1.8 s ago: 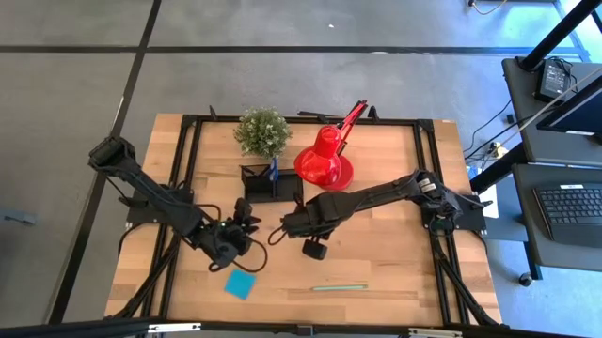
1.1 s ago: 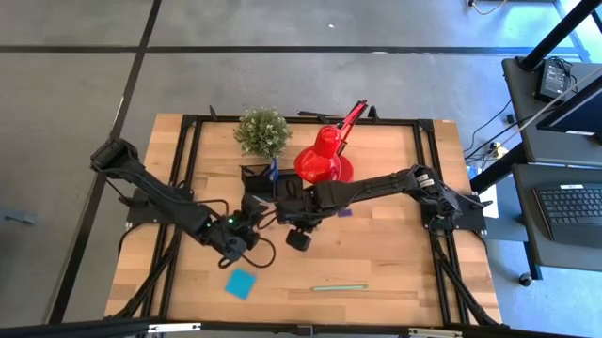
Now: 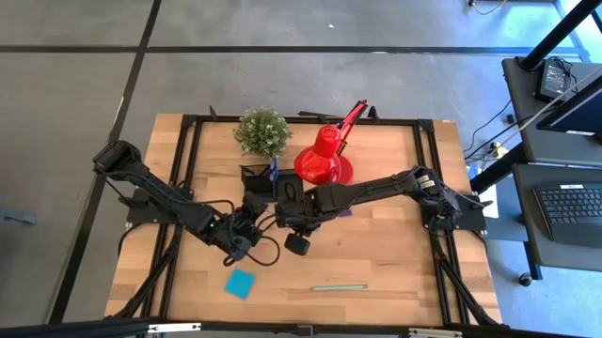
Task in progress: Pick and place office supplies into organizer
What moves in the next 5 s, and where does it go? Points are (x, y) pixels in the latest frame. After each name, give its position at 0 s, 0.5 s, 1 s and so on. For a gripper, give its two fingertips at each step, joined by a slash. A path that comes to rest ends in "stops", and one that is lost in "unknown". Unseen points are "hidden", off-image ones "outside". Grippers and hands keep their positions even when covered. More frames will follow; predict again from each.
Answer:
gray pen: (268, 207) (268, 208) (261, 224) (259, 207) (257, 190) (255, 175) (257, 174) (259, 173) (261, 171) (263, 167) (265, 163)
robot's left gripper: (268, 205)/(267, 207) (268, 211)/(268, 211) (262, 218)/(262, 219) (257, 204)/(257, 205) (256, 185)/(256, 186) (255, 177)/(255, 178) (260, 169)/(260, 170) (262, 176)/(262, 177) (264, 172)/(264, 172) stops
robot's right gripper: (299, 228)/(299, 228) (299, 234)/(300, 231) (295, 227)/(297, 218) (300, 226)/(302, 217) (314, 218)/(317, 209) (309, 232)/(309, 223) (334, 216)/(335, 206) (340, 204)/(340, 195) stops

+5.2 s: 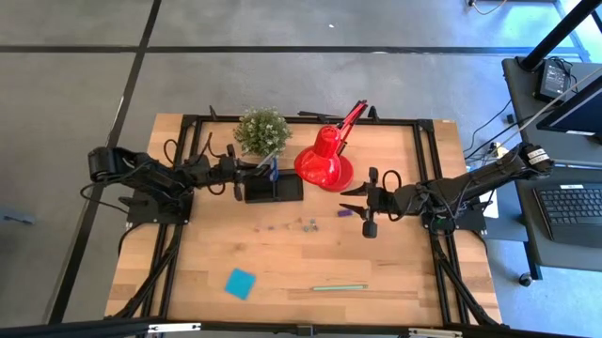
gray pen: (265, 161) (264, 164) (263, 164) (261, 170) stops
robot's left gripper: (262, 167)/(262, 168) (262, 168)/(262, 169) (262, 169)/(262, 170) (262, 168)/(262, 171) (262, 168)/(262, 171) (261, 165)/(262, 169) (263, 189)/(262, 193) (286, 221)/(284, 225) (288, 243)/(287, 246) (291, 250)/(290, 254) (291, 249)/(290, 253)
robot's right gripper: (340, 204)/(341, 195) (340, 204)/(341, 195) (340, 204)/(341, 195) (340, 204)/(341, 195) (340, 204)/(341, 195) (340, 205)/(341, 196) (340, 205)/(341, 196) (340, 206)/(341, 197) (345, 244)/(343, 235) (367, 275)/(365, 266) (366, 293)/(365, 283)

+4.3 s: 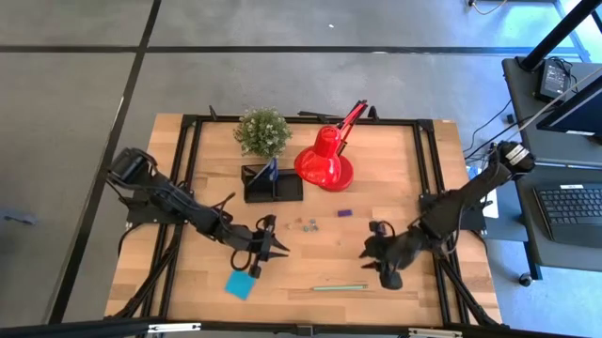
teal pencil: (340, 287) (340, 287) (340, 287) (340, 287) (340, 287) (340, 287) (340, 287) (339, 286) (339, 284) (338, 279) (333, 266)
robot's right gripper: (361, 268)/(360, 259) (369, 287)/(367, 278) (366, 291)/(365, 282) (367, 292)/(366, 283) (368, 291)/(367, 282) (366, 289)/(365, 281) (364, 286)/(363, 280) (364, 284)/(363, 279) (363, 281)/(363, 281) (365, 278)/(365, 277) (360, 271)/(360, 271)

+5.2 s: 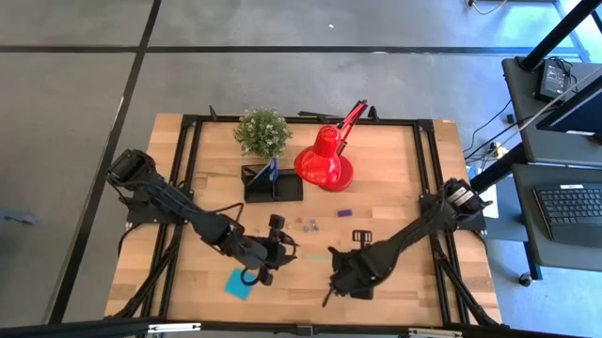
teal pencil: (331, 259) (323, 241) (321, 239) (310, 237) (293, 240) (285, 243) (283, 245) (285, 250) (282, 244) (274, 221) (271, 194)
robot's left gripper: (299, 246)/(297, 256) (309, 237)/(307, 246) (310, 238)/(308, 246) (295, 245)/(294, 253) (294, 239)/(293, 243) (294, 239)/(293, 242) (294, 241)/(294, 242) (295, 245)/(295, 245) (291, 245)/(291, 246) (280, 217)/(280, 218) (281, 189)/(281, 191)
robot's right gripper: (358, 264)/(358, 264) (349, 250)/(349, 249) (345, 245)/(345, 244) (337, 249)/(337, 248) (319, 252)/(319, 251) (314, 257)/(314, 256) (314, 257)/(314, 257) (315, 262)/(315, 256) (331, 231)/(331, 216) (332, 228)/(330, 212) (347, 227)/(345, 212)

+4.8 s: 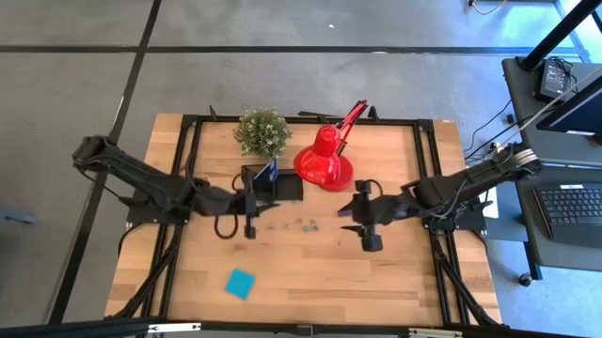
teal pencil: (271, 206) (272, 177) (266, 164) (264, 163) (268, 162) (270, 162) (268, 163) (264, 164) (263, 166) (263, 170) (263, 177)
robot's left gripper: (280, 202)/(280, 203) (283, 177)/(283, 178) (271, 163)/(271, 164) (272, 160)/(272, 161) (278, 161)/(278, 162) (279, 162)/(279, 163) (275, 162)/(275, 162) (271, 163)/(271, 164) (271, 163)/(271, 165) (272, 169)/(273, 171) (273, 170)/(273, 172)
robot's right gripper: (341, 228)/(340, 213) (352, 220)/(350, 205) (349, 213)/(348, 198) (348, 207)/(348, 192) (348, 205)/(348, 191) stops

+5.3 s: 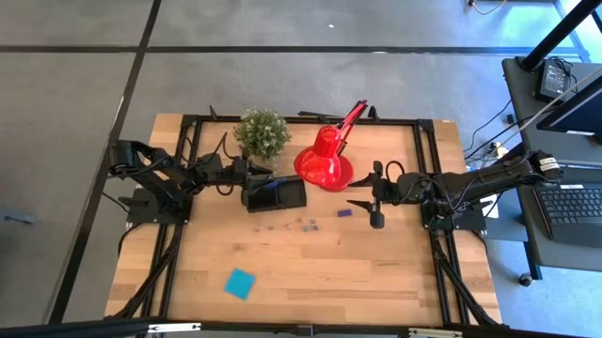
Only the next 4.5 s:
blue sticky note pad: (240, 284) (240, 284) (240, 284) (240, 284) (240, 284) hidden hidden hidden (253, 261) (286, 247)
robot's left gripper: (273, 173)/(273, 181) (271, 163)/(272, 175) (259, 172)/(255, 185) (278, 203)/(273, 215) (264, 226)/(262, 237) (244, 280)/(244, 283) (240, 291)/(240, 291) (229, 285)/(229, 285) (246, 262)/(246, 262) (282, 248)/(282, 248)
robot's right gripper: (347, 201)/(348, 186) (347, 201)/(348, 187) (347, 201)/(348, 187) (347, 201)/(348, 187) (348, 202)/(349, 188) (349, 203)/(350, 189) (349, 203)/(350, 189) (349, 203)/(350, 189) (349, 203)/(350, 189) (348, 218)/(347, 204)

